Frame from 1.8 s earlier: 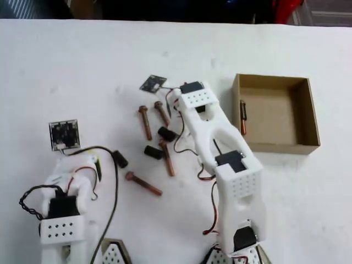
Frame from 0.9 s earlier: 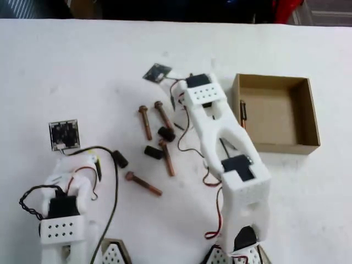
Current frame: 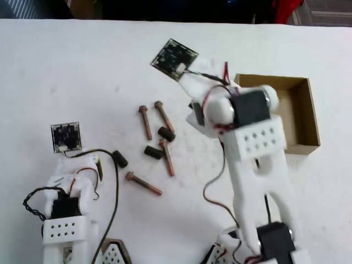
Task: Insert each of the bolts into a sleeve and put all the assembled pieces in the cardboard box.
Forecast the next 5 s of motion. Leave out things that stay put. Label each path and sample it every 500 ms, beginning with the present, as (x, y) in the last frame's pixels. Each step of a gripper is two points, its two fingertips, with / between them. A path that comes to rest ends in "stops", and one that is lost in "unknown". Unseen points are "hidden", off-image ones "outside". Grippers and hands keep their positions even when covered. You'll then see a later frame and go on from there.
black sleeve: hidden hidden hidden hidden hidden (213, 142) (204, 136) (201, 135) (201, 135) (209, 133) (210, 133)
left gripper: (83, 153)/(90, 152) (83, 153)/(90, 152) (84, 154)/(91, 153) (85, 154)/(91, 153) (85, 154)/(92, 152) (88, 154)/(95, 153) (90, 153)/(96, 153) (90, 149)/(97, 149) (103, 153)/(110, 155) (115, 161)/(124, 165) (120, 164)/(131, 168)
right gripper: (192, 106)/(202, 101) (202, 121)/(212, 115) (203, 141)/(213, 135) (205, 142)/(216, 137) (207, 143)/(218, 139) (207, 143)/(219, 139) (196, 135)/(209, 132) (194, 134)/(207, 130) (194, 134)/(207, 130) (201, 132)/(215, 129) (202, 131)/(216, 129)

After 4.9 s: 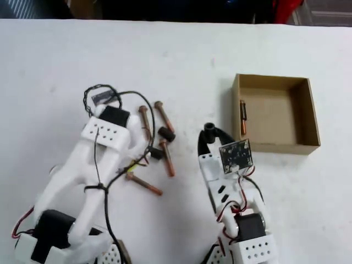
copper bolt: (144, 183) (144, 183) (144, 183) (144, 183) (144, 183) (143, 183) (140, 182) (139, 182) (140, 184) (140, 185) (136, 187)
left gripper: (119, 163)/(130, 168) (121, 167)/(133, 171) (126, 171)/(140, 174) (130, 174)/(155, 172) (130, 177)/(163, 171) (130, 179)/(162, 171) (128, 179)/(154, 167) (129, 178)/(139, 174) (131, 177)/(140, 174) (132, 177)/(141, 174) (133, 175)/(140, 175)

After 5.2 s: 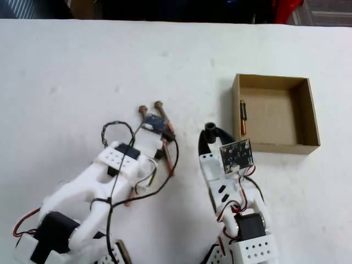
black sleeve: (211, 133) (211, 133) (211, 134) (199, 137) (180, 144) (165, 144) (158, 144) (166, 139) (166, 139) hidden hidden
copper bolt: (133, 187) (127, 187) (120, 187) hidden (115, 143) (101, 132) (100, 115) (106, 99) (120, 92) (137, 96) (153, 101)
left gripper: (133, 174)/(140, 176) (127, 173)/(134, 175) (120, 172)/(128, 174) (120, 154)/(129, 156) (110, 137)/(121, 139) (96, 127)/(107, 128) (94, 112)/(106, 113) (99, 96)/(113, 97) (114, 90)/(129, 91) (131, 94)/(146, 96) (148, 98)/(162, 101)
right gripper: (203, 131)/(217, 129) (203, 132)/(217, 130) (203, 133)/(217, 130) (191, 136)/(205, 133) (172, 144)/(185, 138) (158, 144)/(171, 137) (152, 144)/(164, 136) (158, 140)/(172, 133) (158, 140)/(172, 133) (160, 139)/(173, 131) (161, 137)/(174, 130)

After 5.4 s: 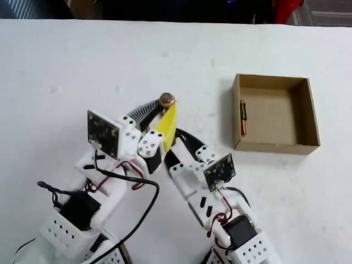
black sleeve: hidden hidden hidden hidden (171, 133) hidden hidden hidden (194, 131) (210, 134) (232, 126)
copper bolt: (167, 104) (168, 115) (170, 122) (171, 123) (170, 126) (169, 130) (169, 134) (175, 137) (191, 131) (211, 133) (232, 125)
left gripper: (161, 102)/(175, 104) (163, 113)/(176, 115) (164, 119)/(178, 122) (165, 119)/(182, 122) (163, 117)/(186, 122) (160, 113)/(182, 119) (159, 109)/(179, 115) (153, 102)/(171, 109) (110, 95)/(118, 96) (94, 112)/(99, 112) (89, 124)/(93, 125)
right gripper: (162, 136)/(175, 129) (162, 136)/(175, 130) (163, 136)/(176, 130) (164, 135)/(177, 129) (163, 136)/(177, 129) (163, 136)/(176, 130) (162, 136)/(175, 130) (165, 135)/(179, 129) (183, 127)/(197, 123) (203, 130)/(216, 126) (224, 122)/(238, 120)

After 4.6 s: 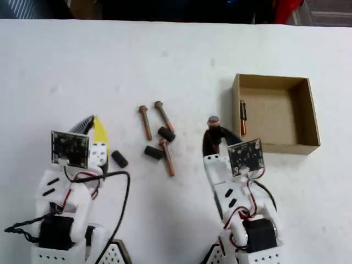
black sleeve: (215, 135) (237, 123) (255, 106) hidden hidden hidden hidden (255, 114) stops
copper bolt: (215, 134) (237, 123) (255, 111) hidden hidden hidden (255, 120) hidden (255, 120) stops
left gripper: (92, 116)/(97, 116) (88, 127)/(92, 127) (96, 137)/(101, 138) (90, 137)/(95, 139) (90, 137)/(95, 139) (90, 137)/(95, 139) (80, 138)/(85, 139) (81, 143)/(87, 145) (78, 145)/(84, 146) (70, 148)/(76, 148) (64, 150)/(70, 149)
right gripper: (207, 131)/(221, 128) (228, 120)/(243, 118) (249, 106)/(262, 105) (256, 111)/(267, 112) (249, 114)/(262, 114) (246, 106)/(263, 106) (216, 102)/(232, 99) (180, 117)/(195, 110) (158, 130)/(171, 120) (151, 143)/(162, 132) (143, 152)/(154, 141)

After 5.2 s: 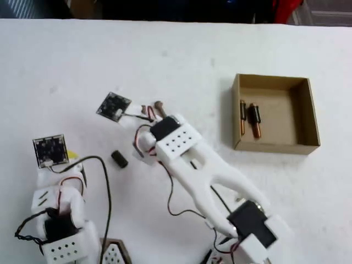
left gripper: (63, 150)/(69, 150) (63, 150)/(69, 150) (64, 152)/(70, 151) (66, 153)/(72, 153) (68, 155)/(74, 155) (68, 155)/(74, 155) (68, 155)/(74, 154) (69, 155)/(75, 154) (69, 155)/(75, 154) (69, 155)/(75, 154) (74, 155)/(80, 155)
right gripper: (140, 152)/(151, 141) (142, 156)/(153, 144) (145, 157)/(155, 145) (147, 157)/(156, 146) (149, 158)/(157, 147) (151, 157)/(156, 147) (150, 156)/(156, 147) (150, 153)/(156, 144) (160, 146)/(167, 137) (173, 144)/(181, 136) (186, 150)/(195, 142)

